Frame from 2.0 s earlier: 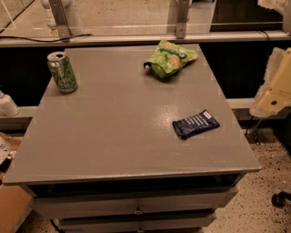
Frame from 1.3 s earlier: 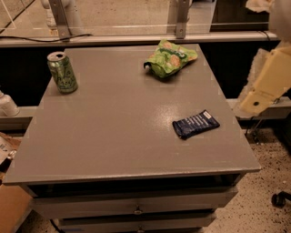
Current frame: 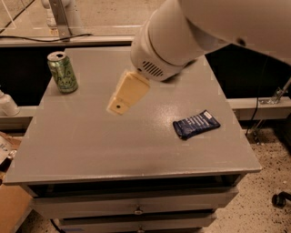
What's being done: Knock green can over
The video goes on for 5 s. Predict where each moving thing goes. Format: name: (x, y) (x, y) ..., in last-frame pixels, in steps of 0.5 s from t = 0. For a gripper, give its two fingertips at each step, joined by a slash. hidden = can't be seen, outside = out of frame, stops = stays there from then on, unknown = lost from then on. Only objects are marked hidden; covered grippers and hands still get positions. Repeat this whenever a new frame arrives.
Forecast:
robot gripper: (112, 111)/(140, 32) (96, 112)/(124, 34) (88, 116)/(116, 39) (85, 120)/(113, 45) (84, 122)/(111, 49) (88, 116)/(117, 49) (91, 106)/(121, 50) (84, 99)/(116, 52) (77, 95)/(110, 56) (72, 93)/(106, 60) (70, 92)/(105, 61)

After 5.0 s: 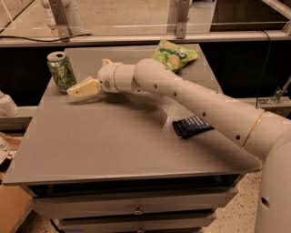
green can: (63, 73) (63, 73) (63, 73) (63, 73) (63, 73) (64, 70) (70, 61) (79, 39) (85, 32) (89, 33) (94, 40)
robot gripper: (70, 92)/(105, 61) (65, 89)/(100, 58) (60, 86)/(96, 56) (45, 74)/(78, 47) (36, 67)/(57, 49) (42, 66)/(57, 49) (51, 57)/(63, 43) (60, 36)/(71, 20) (66, 30)/(75, 13) (72, 34)/(77, 15) (78, 45)/(79, 24)

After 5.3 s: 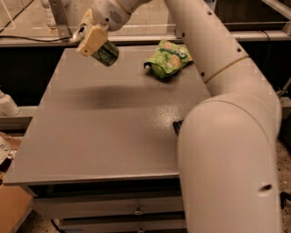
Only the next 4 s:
green can: (97, 45) (102, 58) (108, 70) (110, 80) (104, 85) (99, 89) (97, 91) stops
robot gripper: (82, 52)/(80, 30) (89, 67)/(86, 46) (96, 81)/(92, 61) (102, 92)/(95, 70) (104, 95)/(93, 66) (105, 97)/(91, 63) (108, 96)/(97, 57) (111, 93)/(107, 49) (114, 89)/(116, 42)

